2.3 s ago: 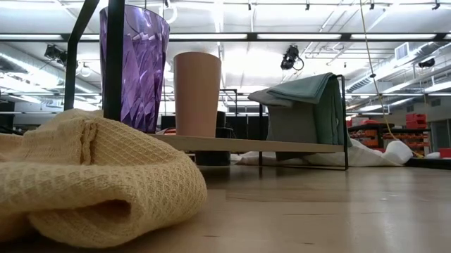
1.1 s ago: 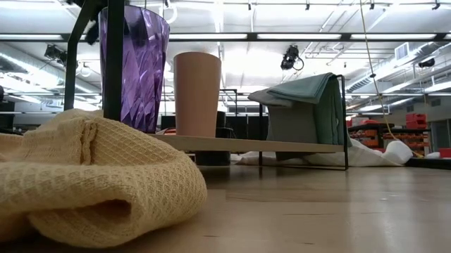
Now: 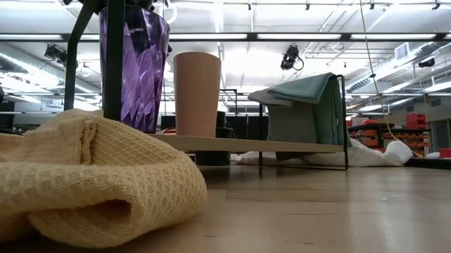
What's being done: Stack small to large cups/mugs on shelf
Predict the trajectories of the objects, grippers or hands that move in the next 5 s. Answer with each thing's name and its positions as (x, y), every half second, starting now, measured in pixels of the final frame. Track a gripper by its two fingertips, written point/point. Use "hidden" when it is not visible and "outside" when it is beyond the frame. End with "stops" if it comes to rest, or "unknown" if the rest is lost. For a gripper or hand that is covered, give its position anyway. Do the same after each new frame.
robot's left gripper: (171, 55)/(174, 51) (164, 65)/(167, 61) (160, 69)/(164, 66) (176, 93)/(180, 89) (183, 98)/(188, 95) (170, 109)/(178, 106) (171, 115)/(179, 113) (165, 122)/(173, 123) (169, 121)/(177, 122) stops

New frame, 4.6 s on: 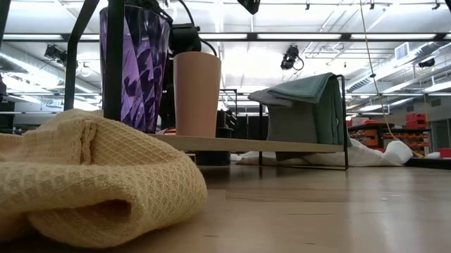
blue mug: hidden hidden hidden hidden hidden hidden hidden hidden (166, 70) (193, 69) (228, 77)
robot's left gripper: (169, 121)/(178, 122) (170, 121)/(178, 122) (152, 125)/(159, 126) (153, 92)/(157, 91) (121, 117)/(124, 118) (121, 130)/(125, 131) (127, 131)/(127, 131) (119, 123)/(119, 123) (159, 66)/(160, 66) (200, 47)/(201, 46) (226, 54)/(226, 53)

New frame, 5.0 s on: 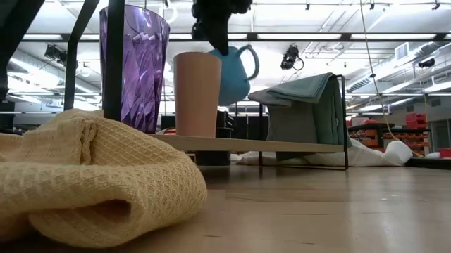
blue mug: (228, 77) (237, 88) (239, 102) (237, 110) (236, 114) stops
robot's left gripper: (226, 54)/(226, 53) (234, 66)/(234, 66) (237, 80)/(237, 79) (237, 93)/(237, 93) (235, 94)/(236, 92) (235, 94)/(236, 92) (238, 85)/(240, 82) (258, 37)/(261, 30) outside outside outside

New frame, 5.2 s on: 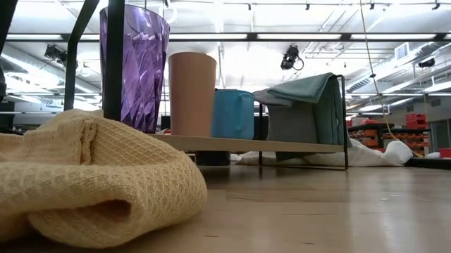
black slotted spatula: hidden hidden (386, 7) (396, 6) (405, 5) hidden hidden hidden hidden hidden hidden

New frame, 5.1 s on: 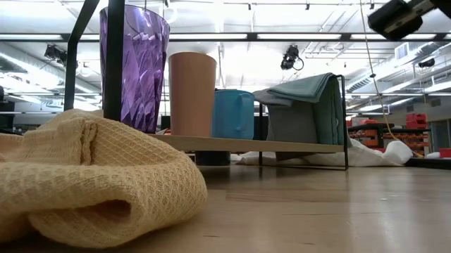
clear plastic mug: hidden hidden (359, 48) (304, 76) (290, 93) (284, 100) (278, 107) (275, 114) (272, 118) stops
robot's right gripper: outside outside (337, 52)/(337, 52) (310, 71)/(310, 71) (299, 86)/(299, 86) (295, 90)/(295, 90) (288, 94)/(288, 94) (283, 108)/(283, 108) (282, 108)/(282, 108) (278, 107)/(279, 107) (274, 107)/(278, 107)

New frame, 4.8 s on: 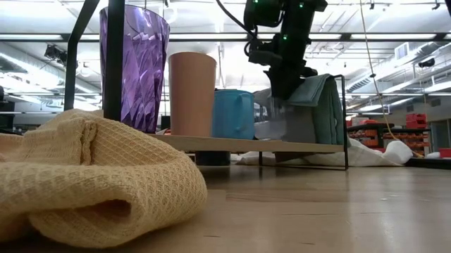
robot's right gripper: (275, 107)/(277, 107) (274, 107)/(278, 107) (272, 105)/(275, 105) (267, 91)/(271, 92) (348, 8)/(345, 14) outside outside outside outside outside outside

